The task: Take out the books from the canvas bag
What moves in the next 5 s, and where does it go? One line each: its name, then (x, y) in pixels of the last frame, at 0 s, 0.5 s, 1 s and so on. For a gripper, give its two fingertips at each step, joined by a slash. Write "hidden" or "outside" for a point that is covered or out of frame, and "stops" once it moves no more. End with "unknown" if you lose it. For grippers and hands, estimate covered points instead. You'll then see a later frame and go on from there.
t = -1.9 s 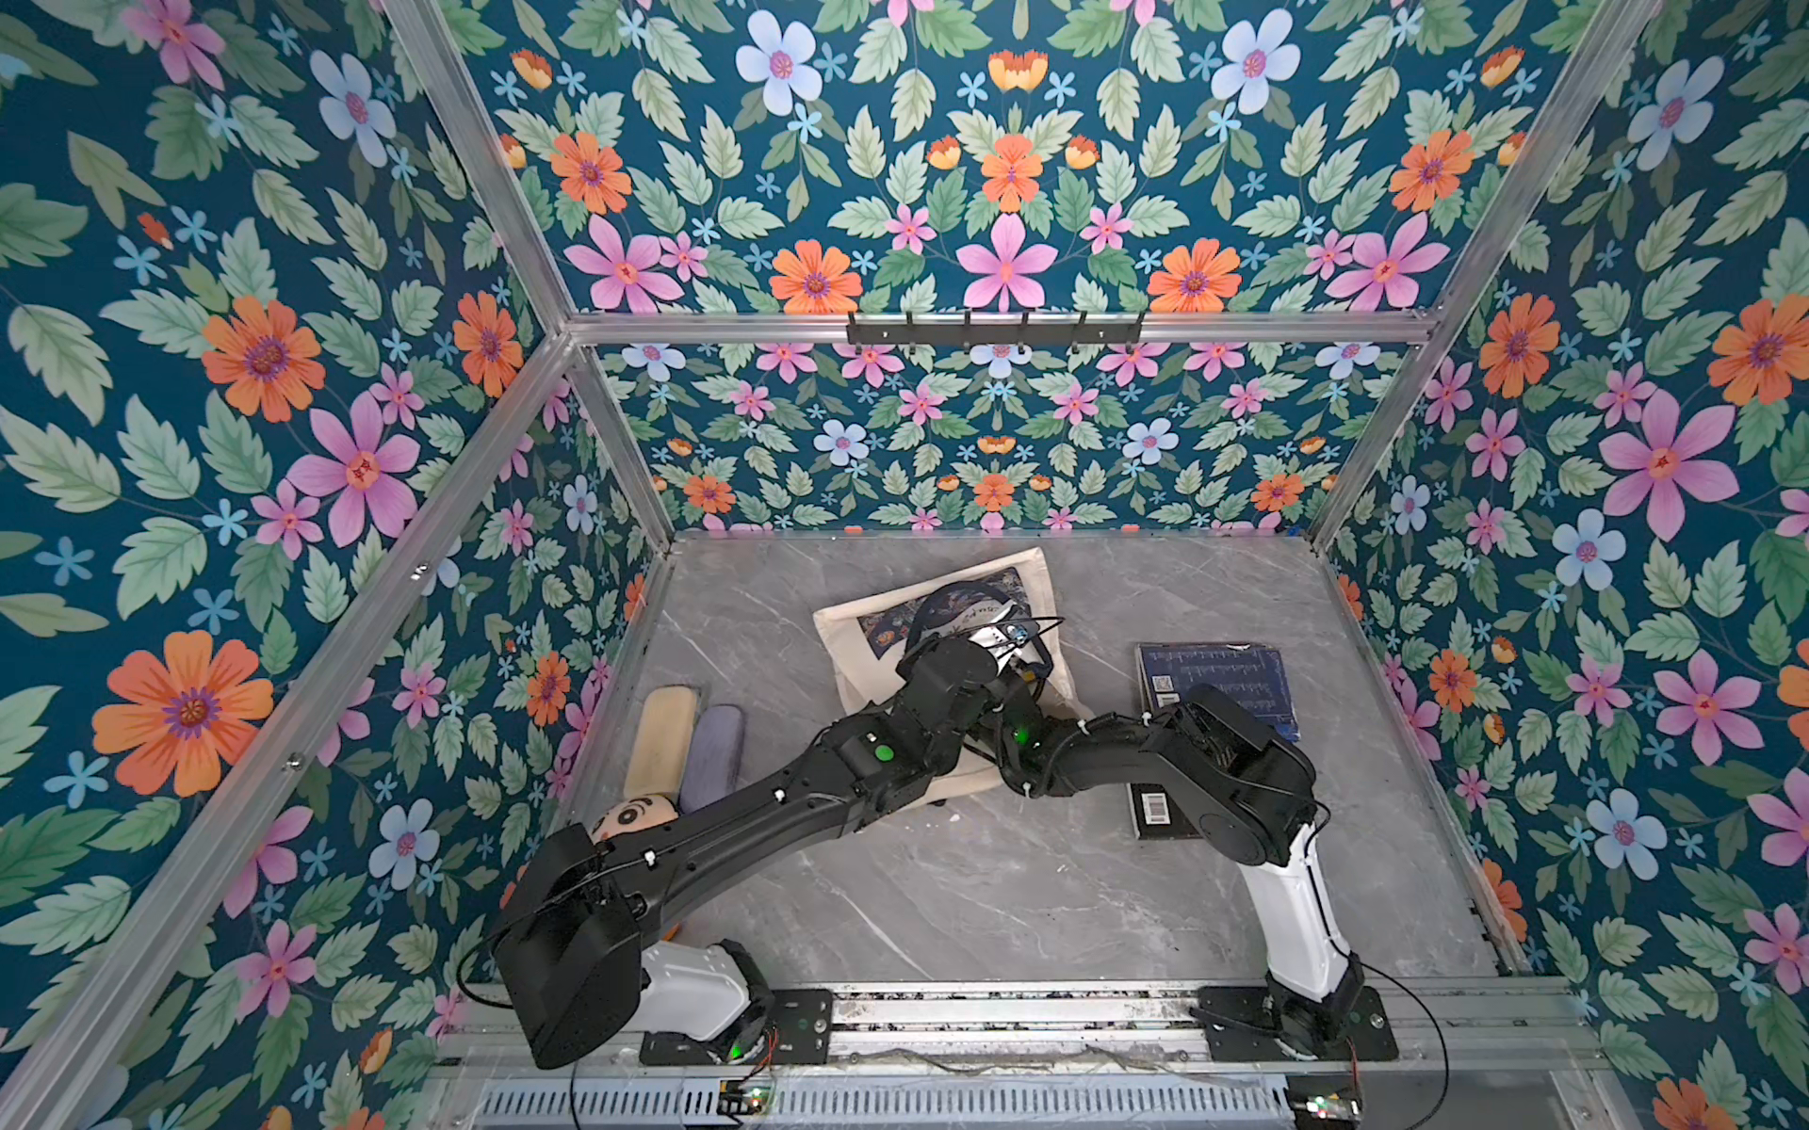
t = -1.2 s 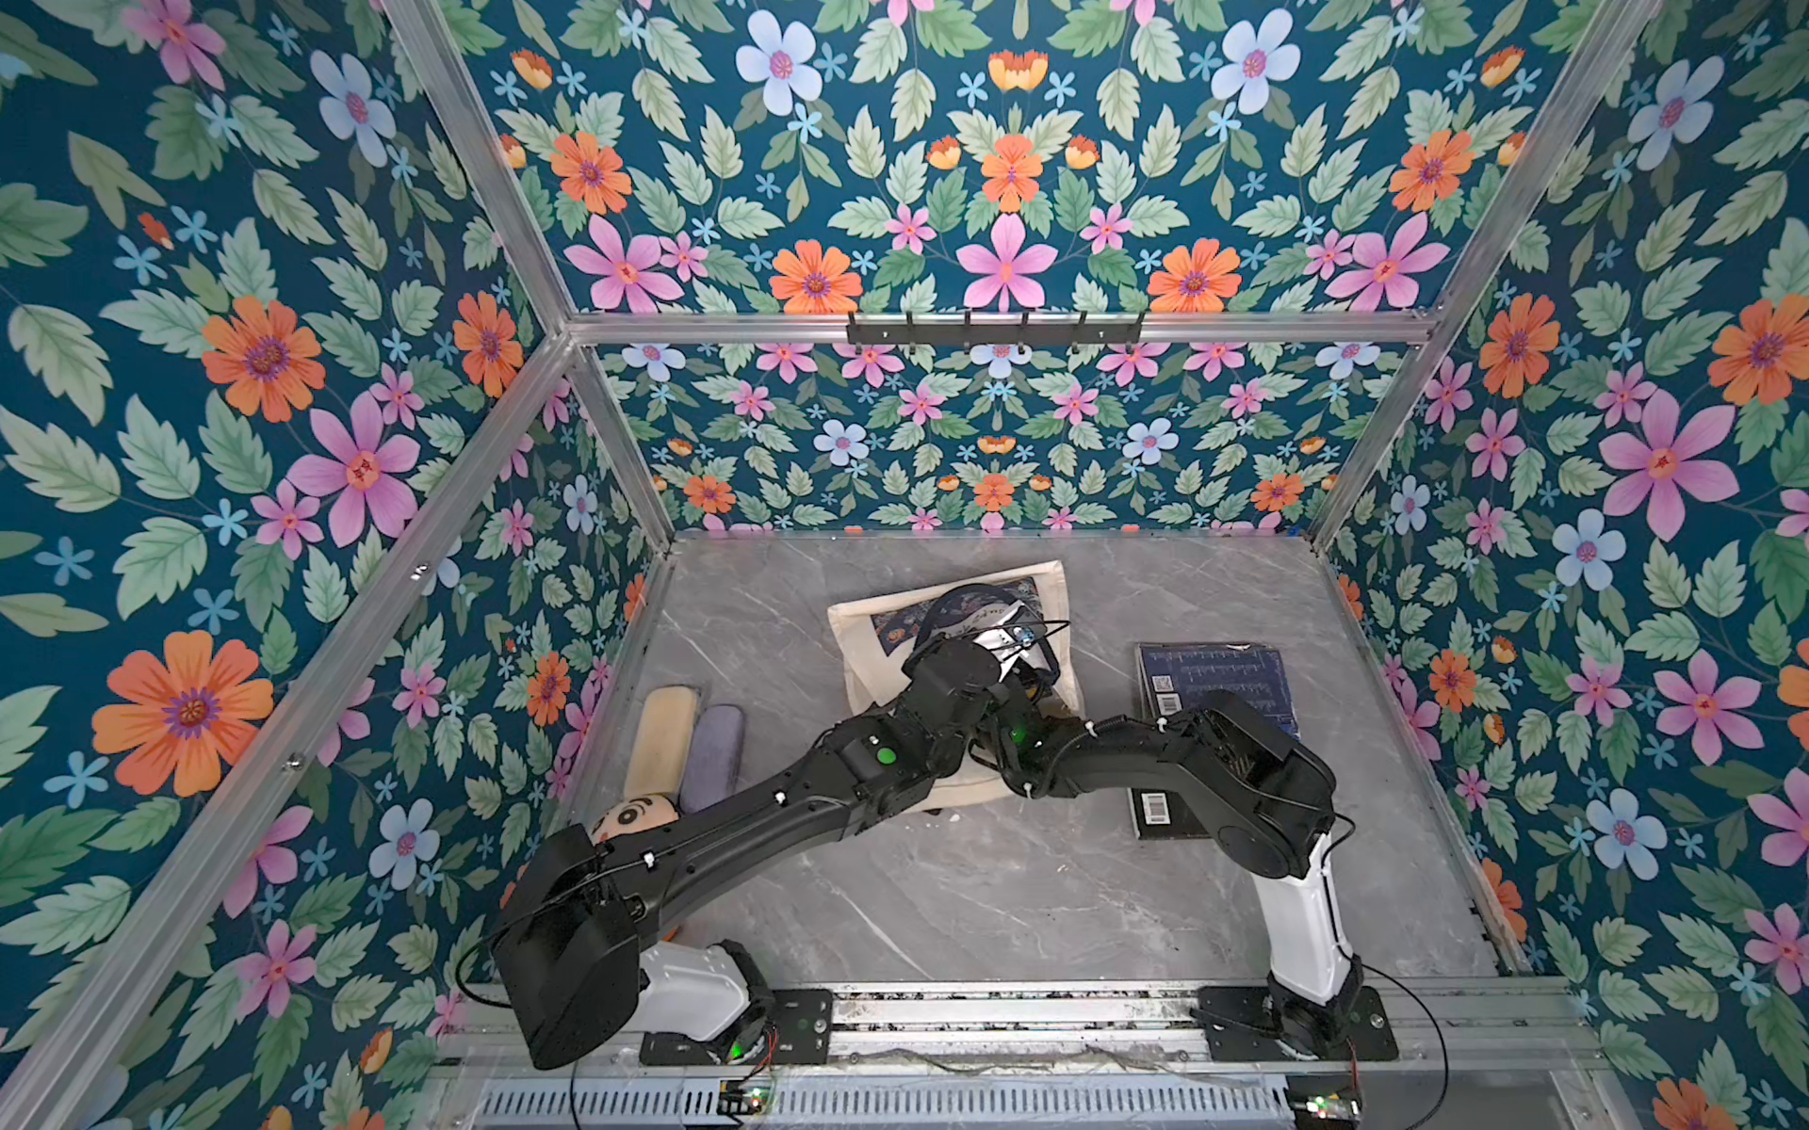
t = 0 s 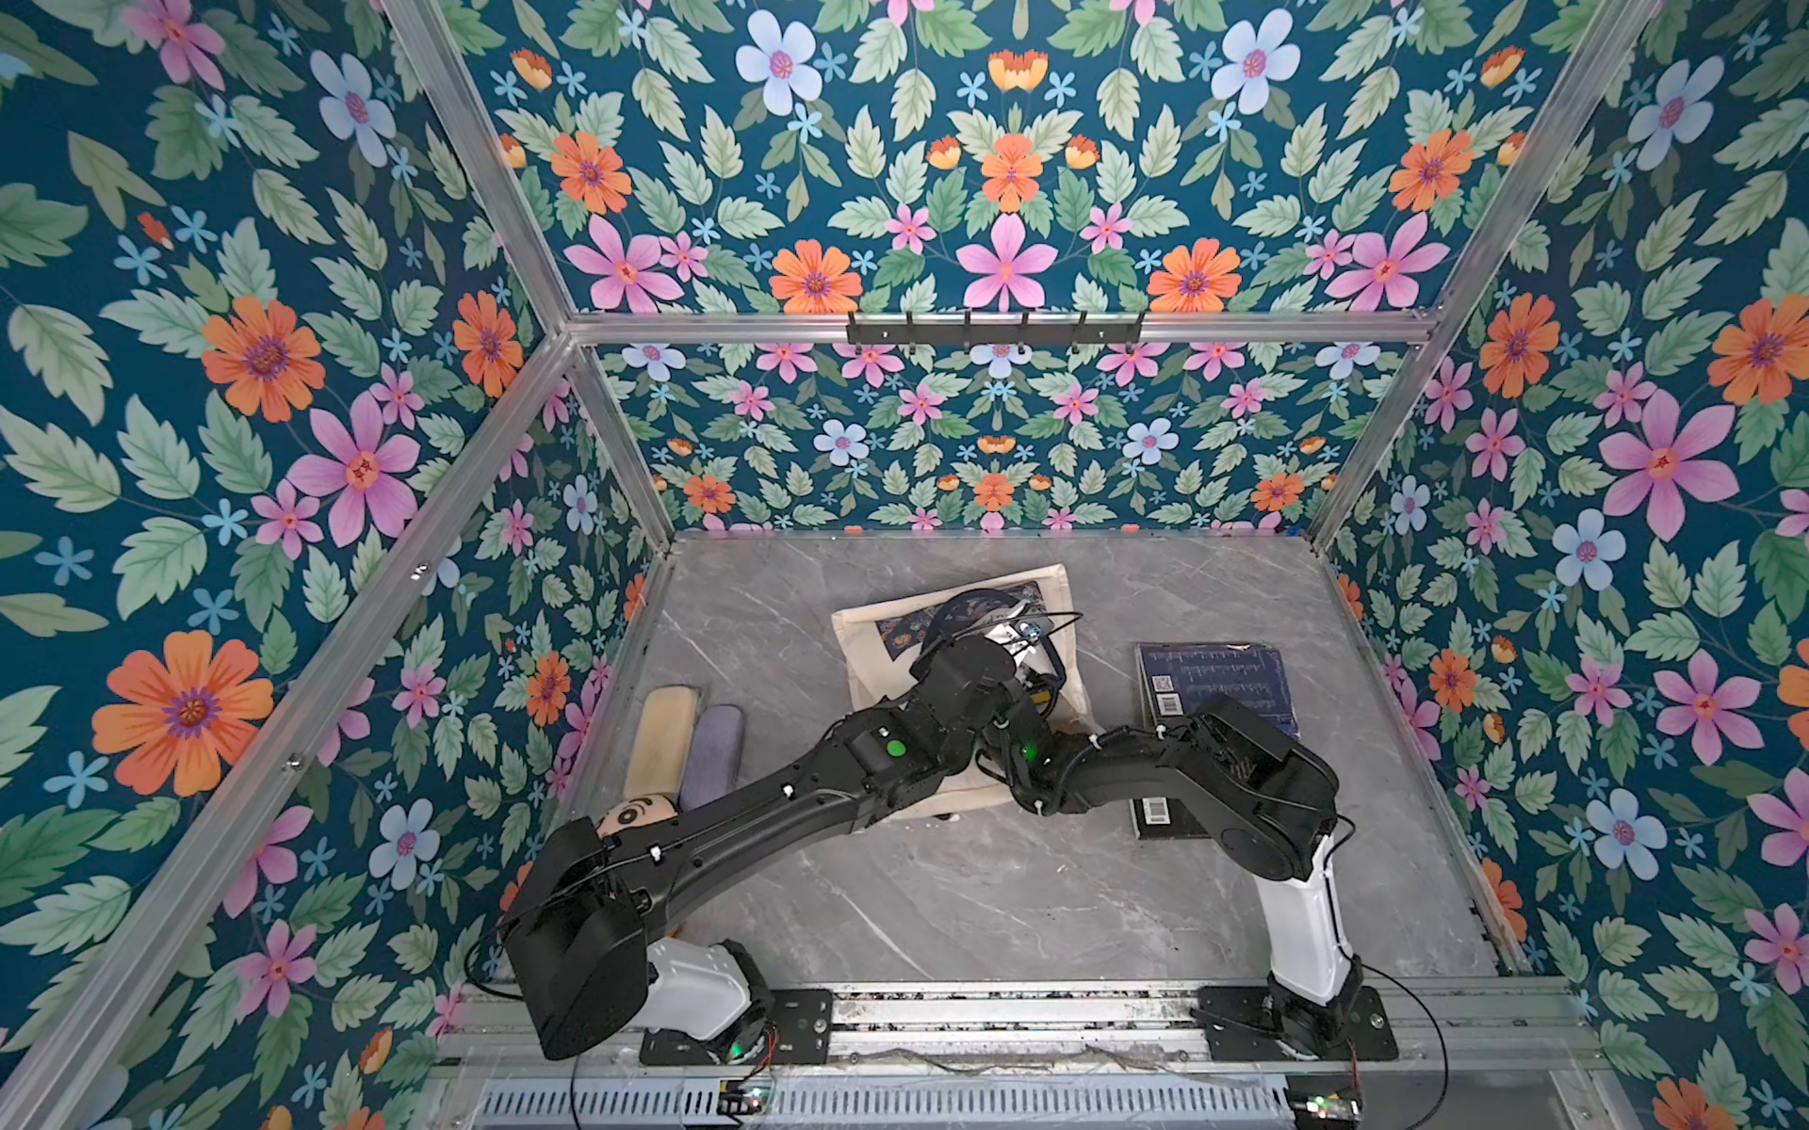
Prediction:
left gripper: (1029, 647)/(1040, 655) (991, 611)/(1002, 620) (984, 602)/(995, 610) (978, 596)/(989, 605) stops

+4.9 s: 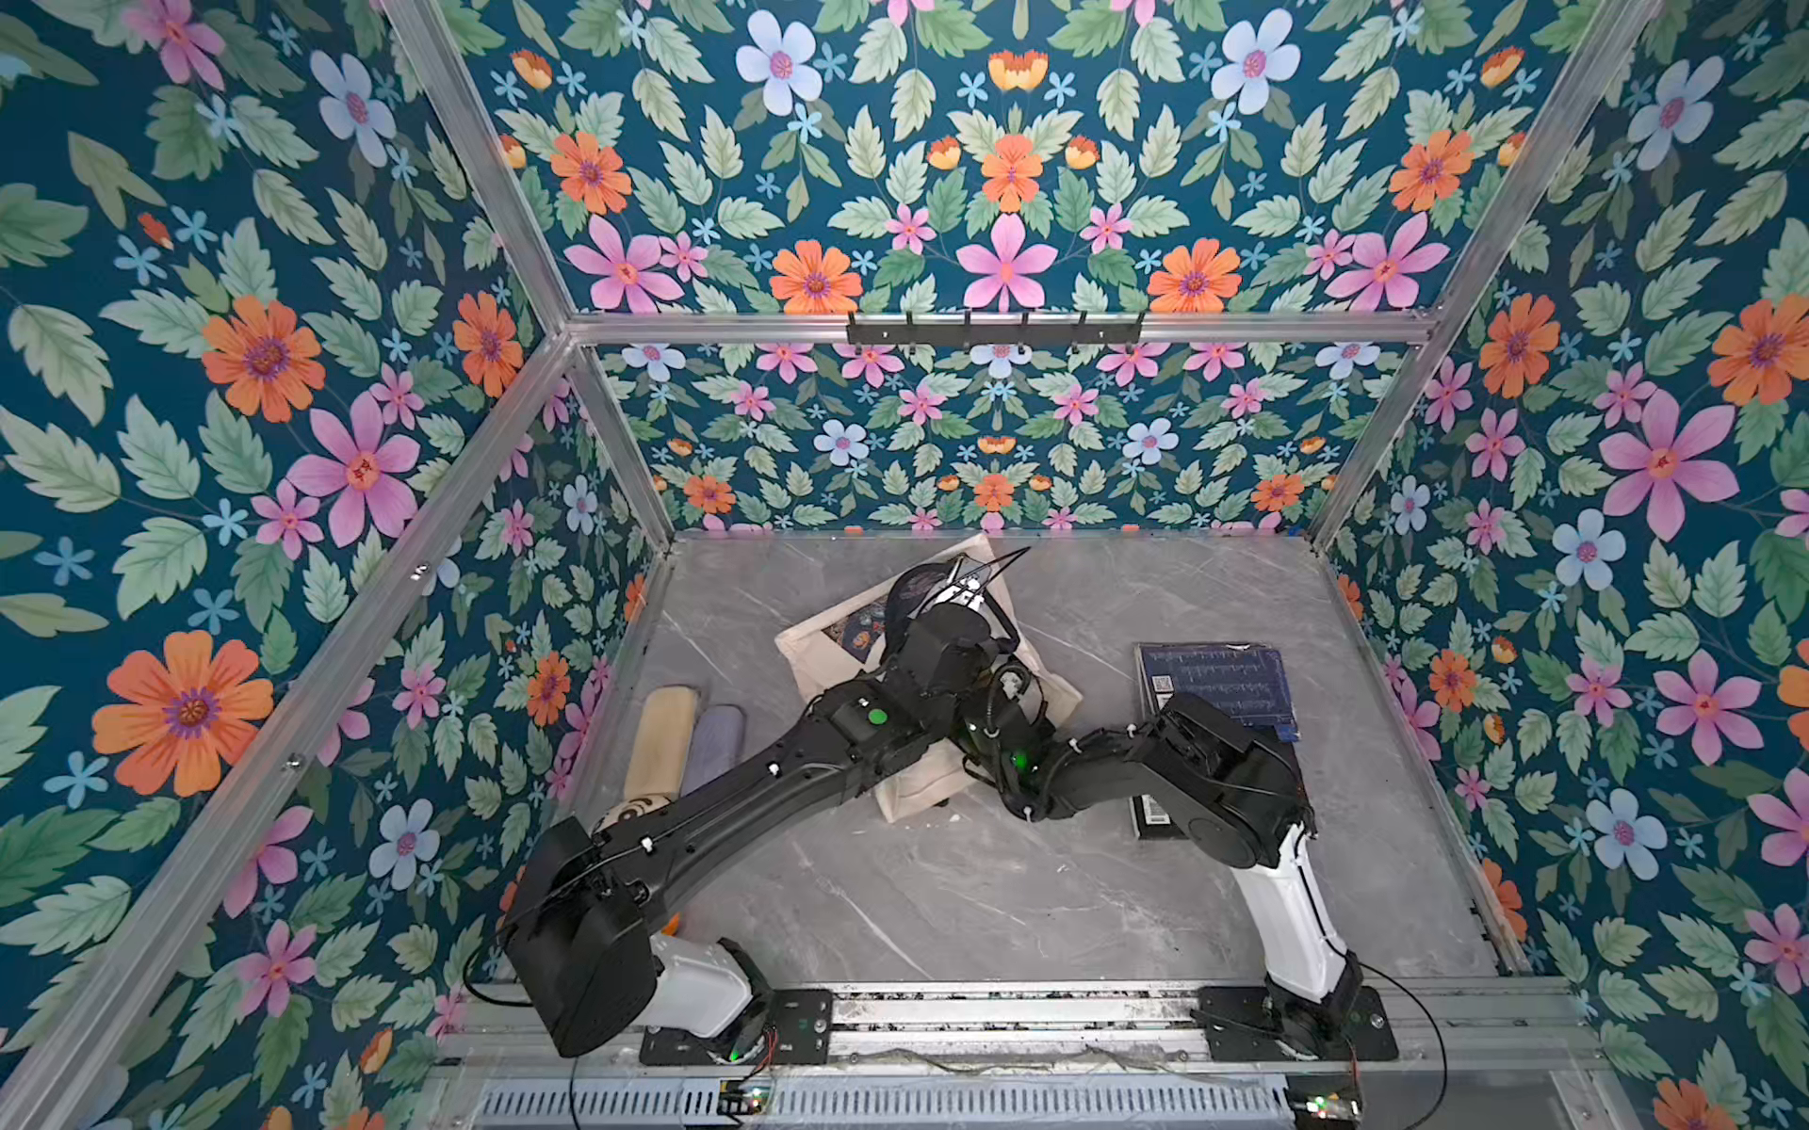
blue book with QR codes: hidden hidden hidden (955, 667) (955, 667) (958, 667) (958, 664) (958, 661) (958, 669) (972, 694) (1047, 710)
right gripper: (941, 698)/(969, 678) (950, 703)/(978, 684) (932, 725)/(961, 705) (910, 743)/(939, 724) (904, 743)/(933, 723) (919, 729)/(947, 709) (941, 712)/(969, 692) (958, 701)/(975, 684) (962, 717)/(973, 704) (971, 735)/(979, 724) (1033, 743)/(1041, 732)

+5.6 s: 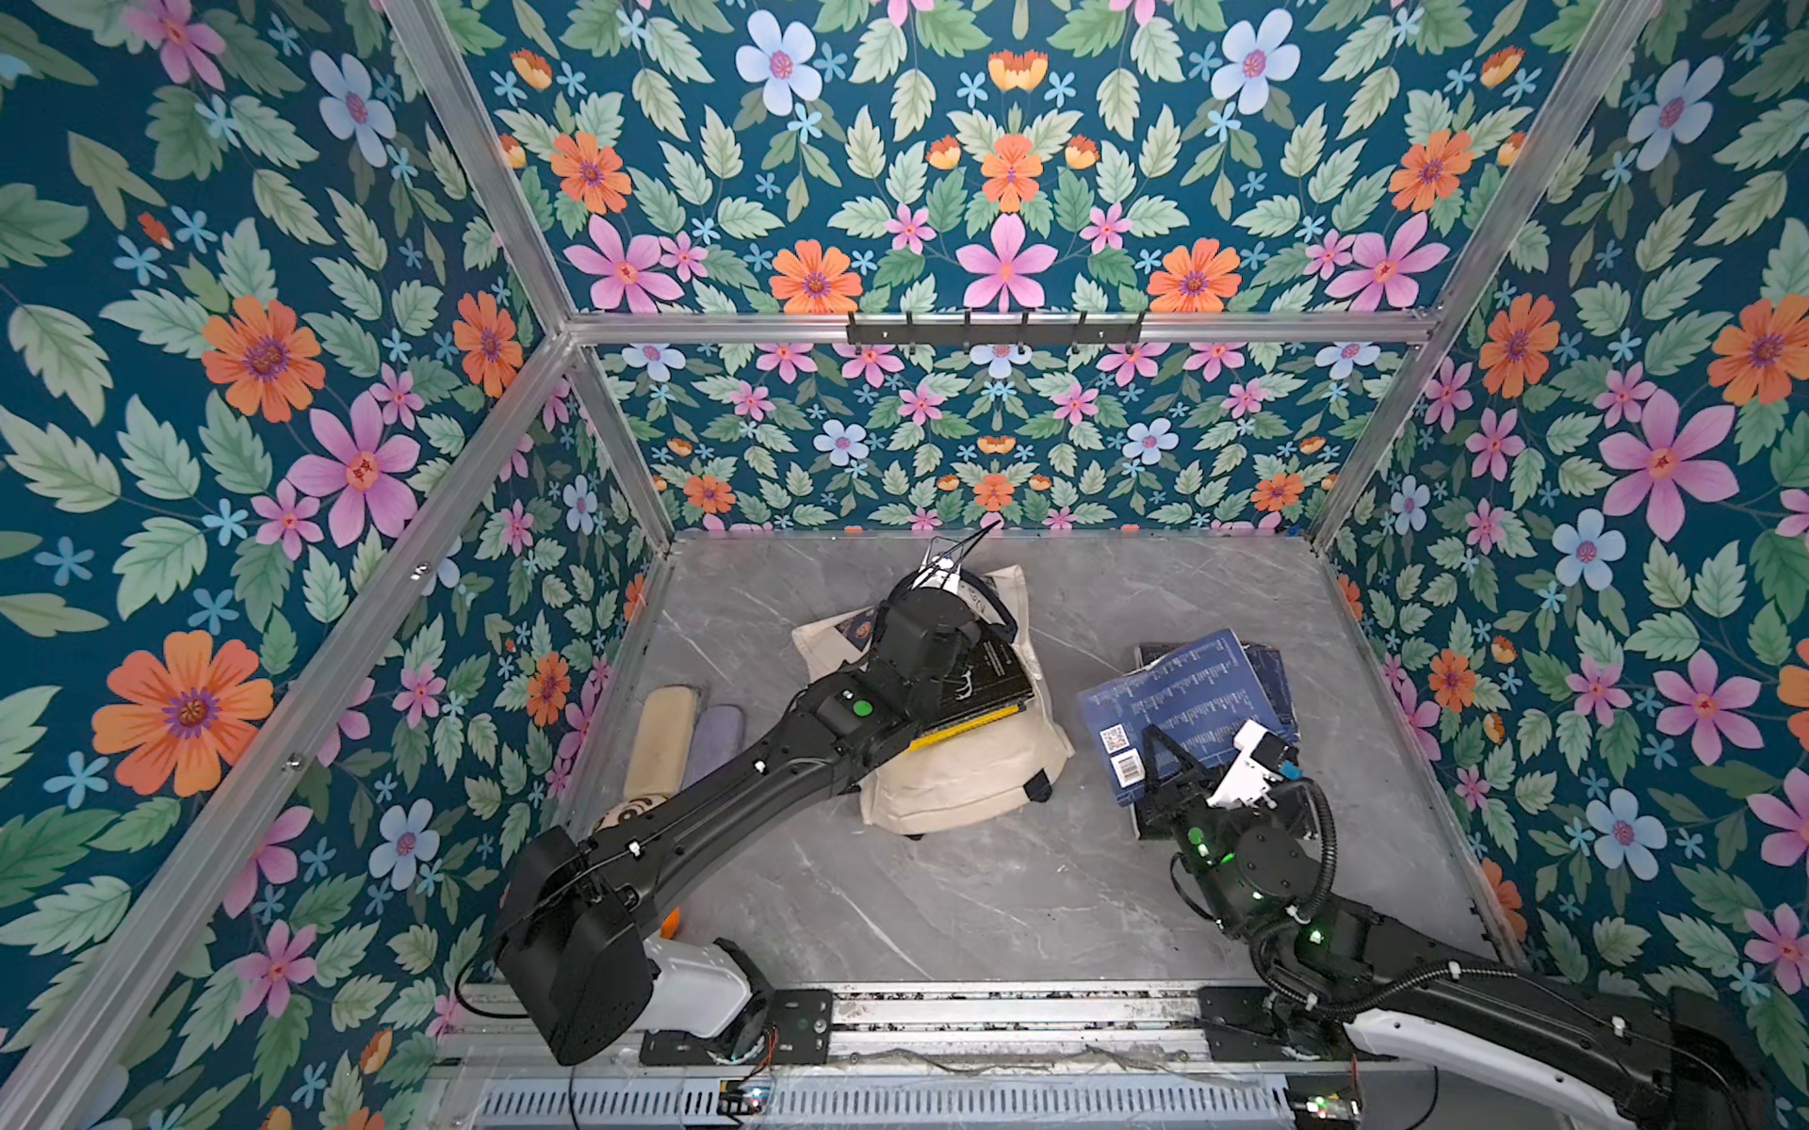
blue book with QR codes: (1179, 712) (1198, 735) (1217, 758) (1232, 777) stops
right gripper: (1148, 743)/(1156, 732) (1165, 761)/(1173, 750) (1182, 779)/(1190, 768) (1196, 794)/(1204, 783) (1196, 794)/(1204, 783) (1197, 796)/(1206, 779) (1198, 801)/(1211, 776) (1196, 805)/(1214, 780) (1193, 807)/(1214, 780) (1155, 796)/(1179, 763) (1055, 777)/(1080, 741)

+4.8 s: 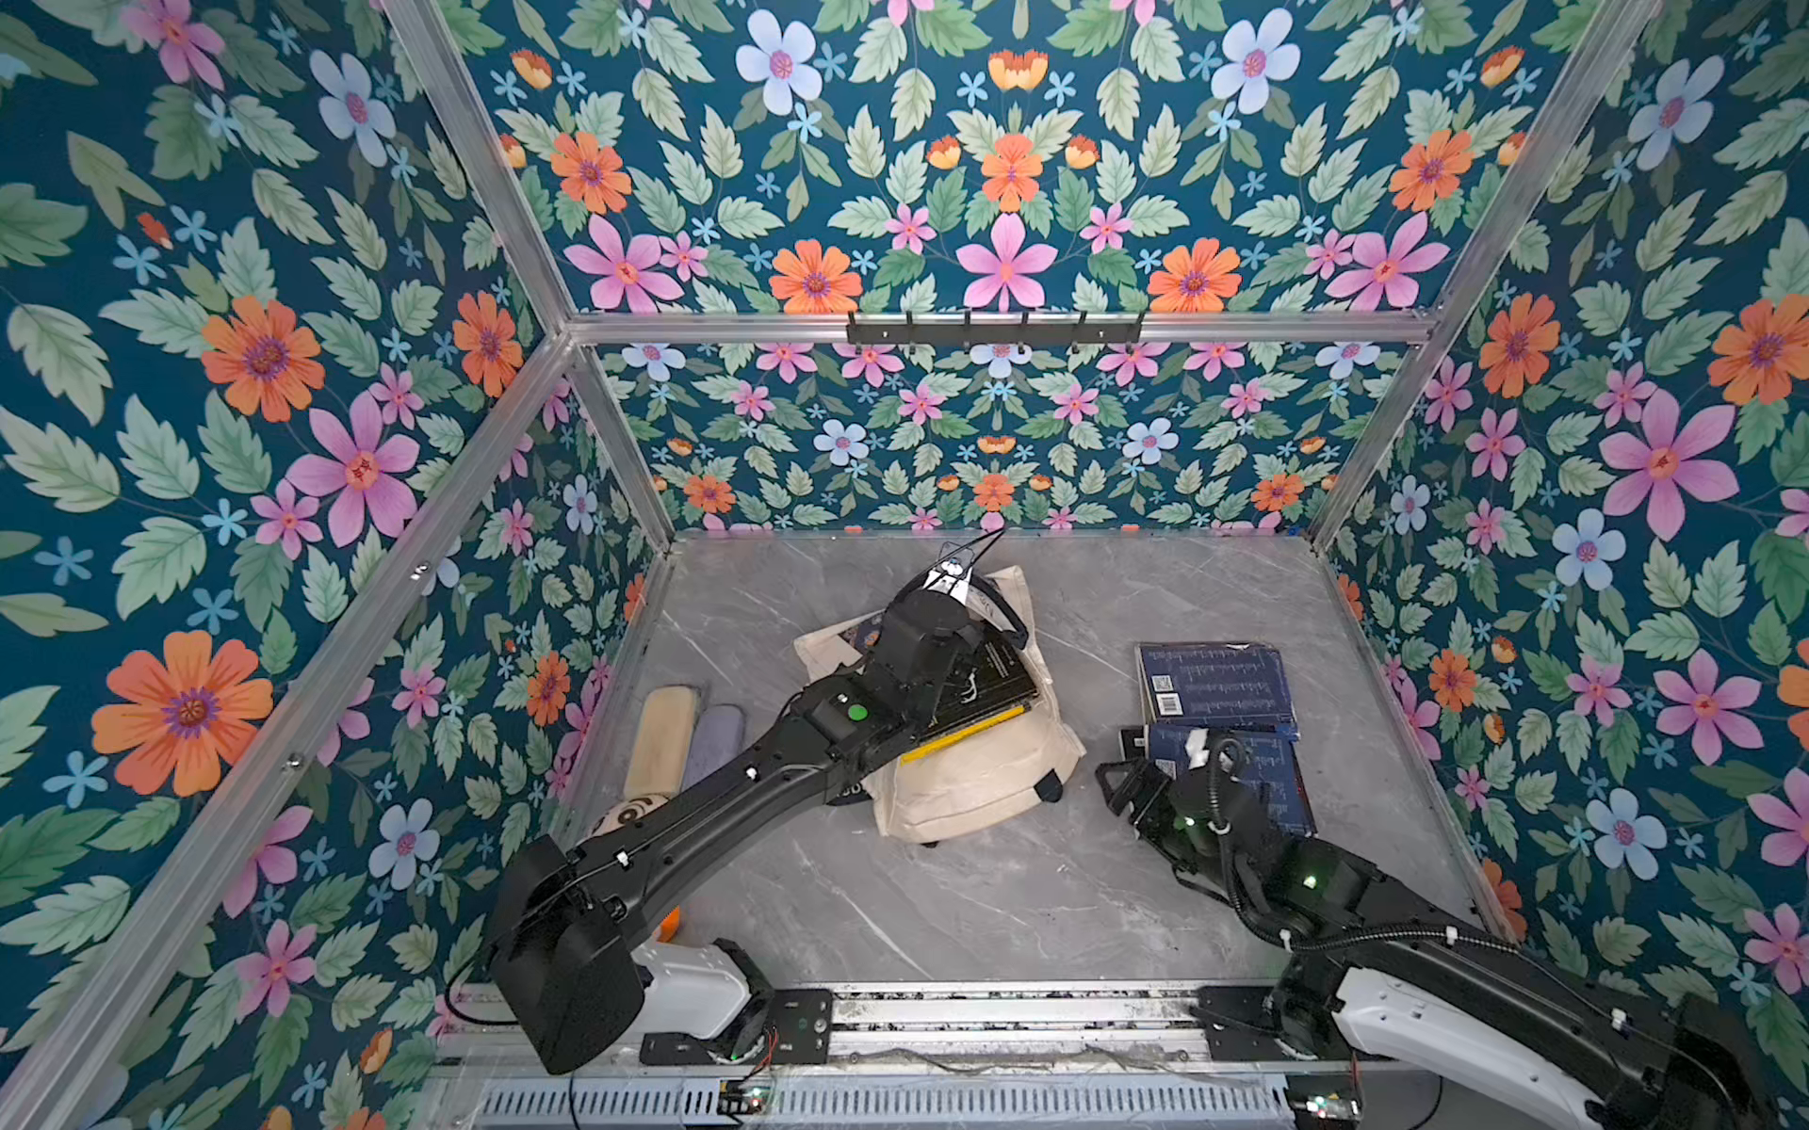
right gripper: (1102, 783)/(1128, 743) (984, 768)/(1009, 737) (932, 753)/(957, 724) (913, 781)/(937, 751) (904, 819)/(922, 790) (906, 795)/(926, 767) (925, 748)/(947, 720) (936, 734)/(956, 711) (936, 725)/(956, 702) (936, 719)/(955, 696) (943, 712)/(961, 691)

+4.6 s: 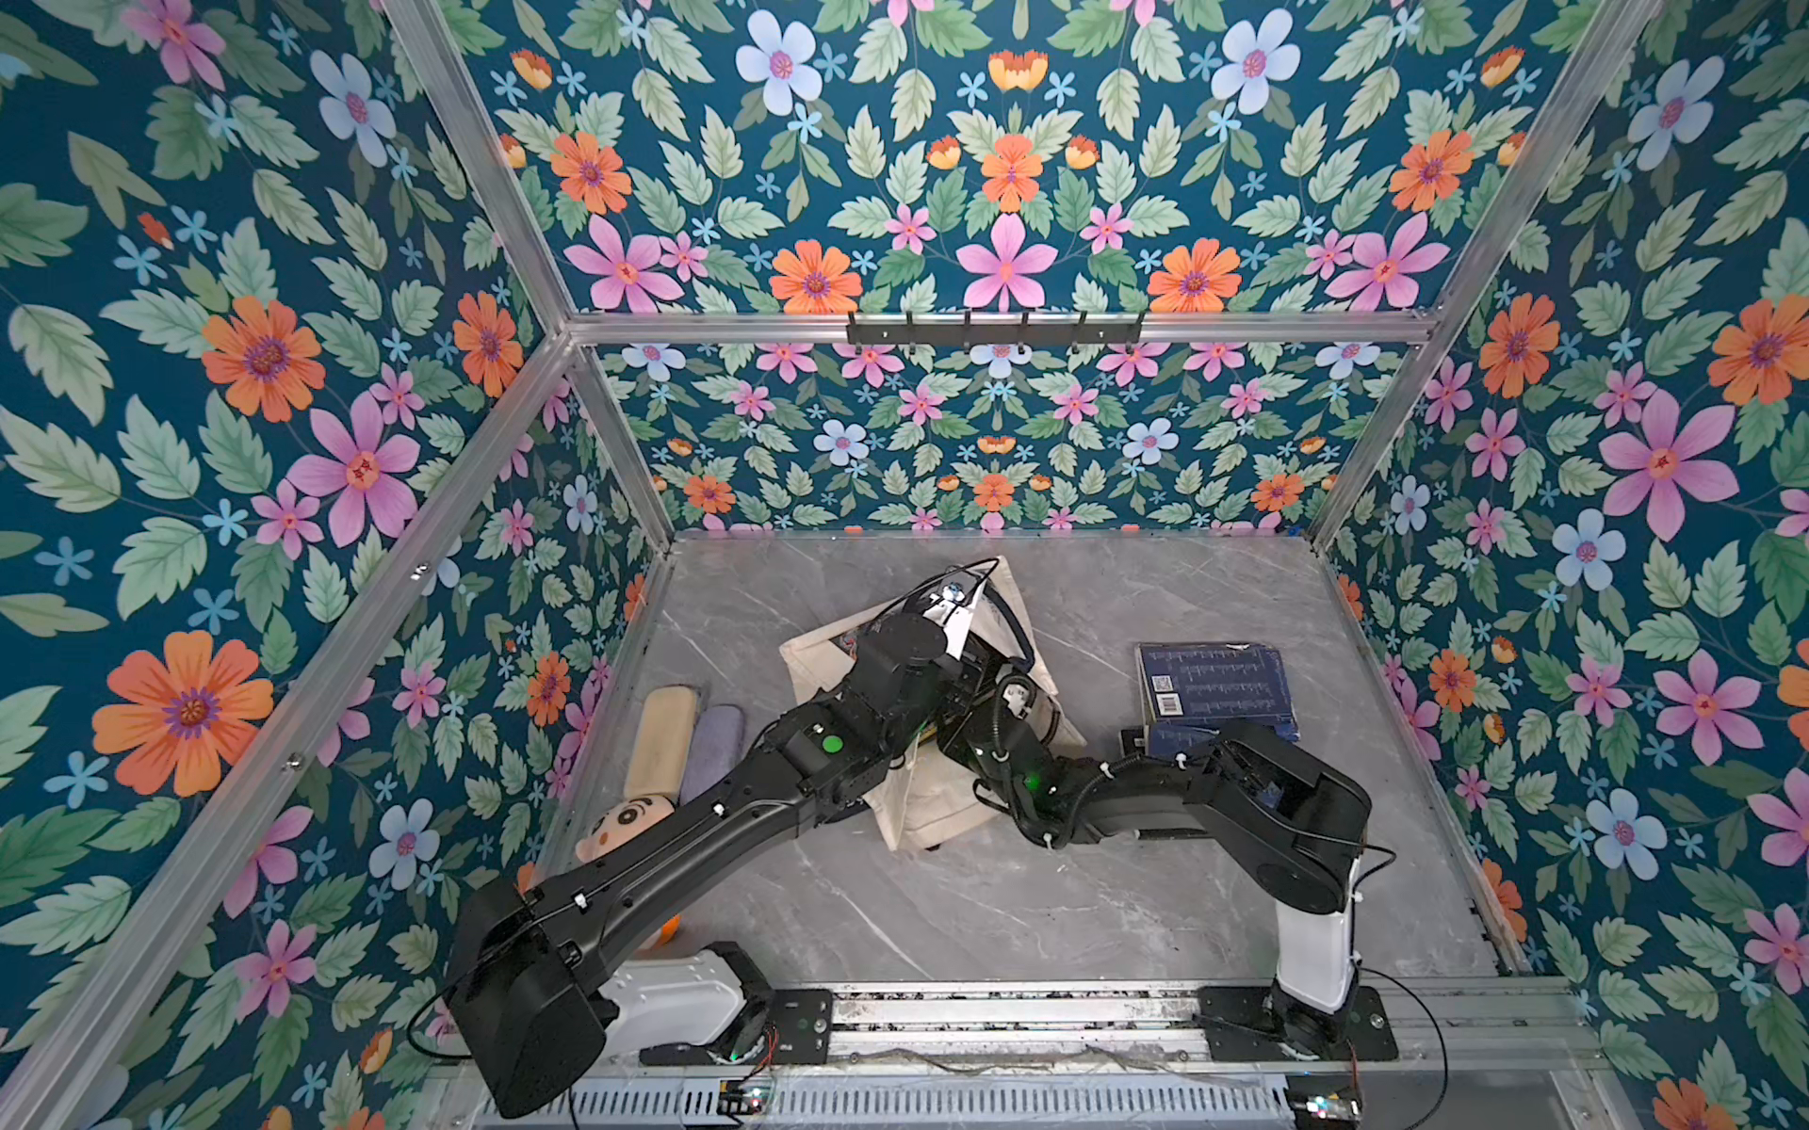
black book with gold print: (950, 684) (957, 686) (972, 698) (978, 705) (981, 709) (979, 707) (978, 706) (978, 706) (969, 699) (963, 681) (956, 663)
right gripper: (936, 718)/(955, 695) (945, 710)/(962, 690) (954, 720)/(971, 701) (957, 732)/(978, 706) (958, 743)/(984, 712) (946, 765)/(972, 734) (939, 789)/(965, 758) (939, 783)/(964, 751) (936, 753)/(962, 724) (939, 723)/(965, 697) (944, 698)/(969, 673)

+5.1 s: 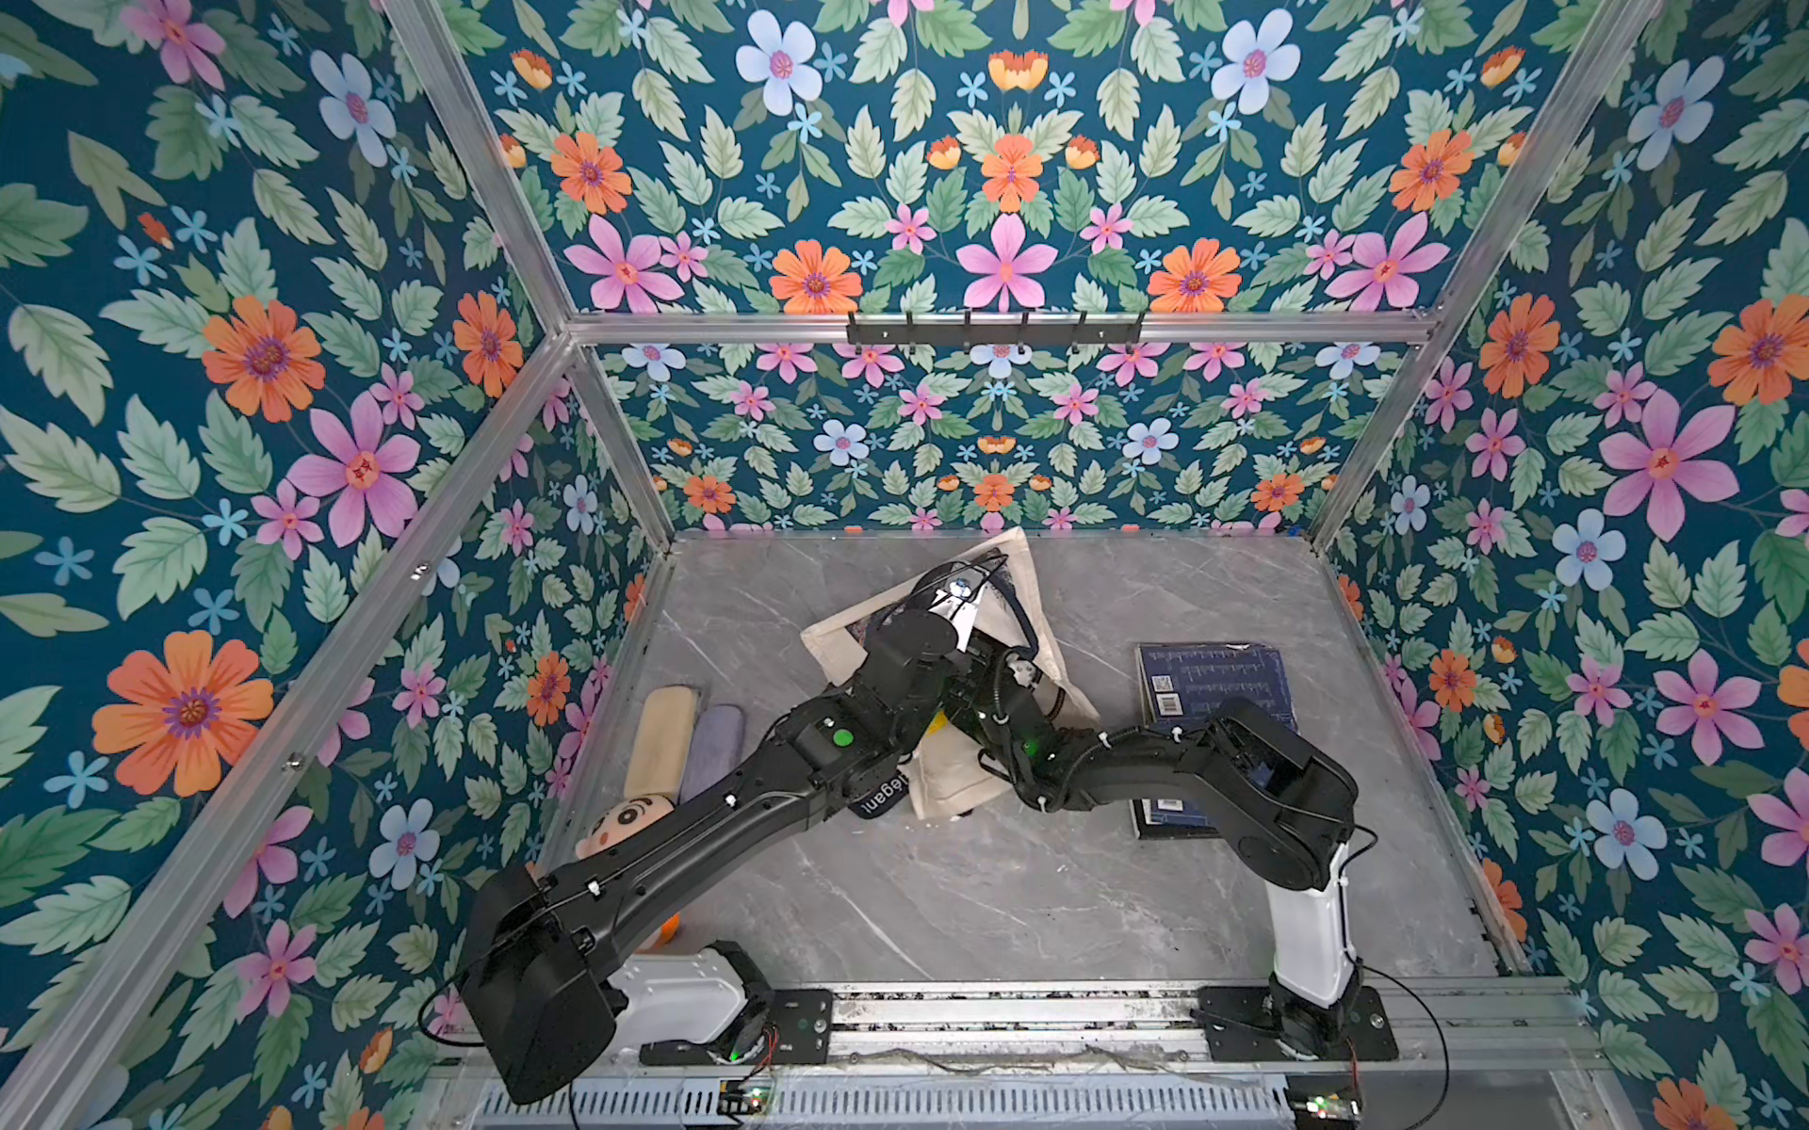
cream canvas bag: (950, 675) (953, 692) (958, 717) (959, 720) (962, 719) (964, 718) (963, 719) (961, 723) (964, 722) (983, 714) (978, 709)
black book with gold print: (955, 661) (962, 676) (970, 696) (971, 698) (969, 699) (967, 701) (965, 703) (961, 703) (964, 700) (981, 697) (986, 692)
yellow book: (950, 681) (955, 695) (962, 712) (964, 712) (964, 712) (964, 712) (962, 715) (958, 715) (961, 714) (976, 712) (978, 709)
right gripper: (944, 695)/(969, 670) (951, 714)/(976, 687) (945, 751)/(970, 723) (926, 771)/(951, 744) (913, 764)/(940, 739) (901, 757)/(930, 734) (902, 757)/(930, 733) (915, 761)/(943, 736) (952, 750)/(980, 725) (1002, 741)/(1025, 713) (993, 724)/(1018, 696)

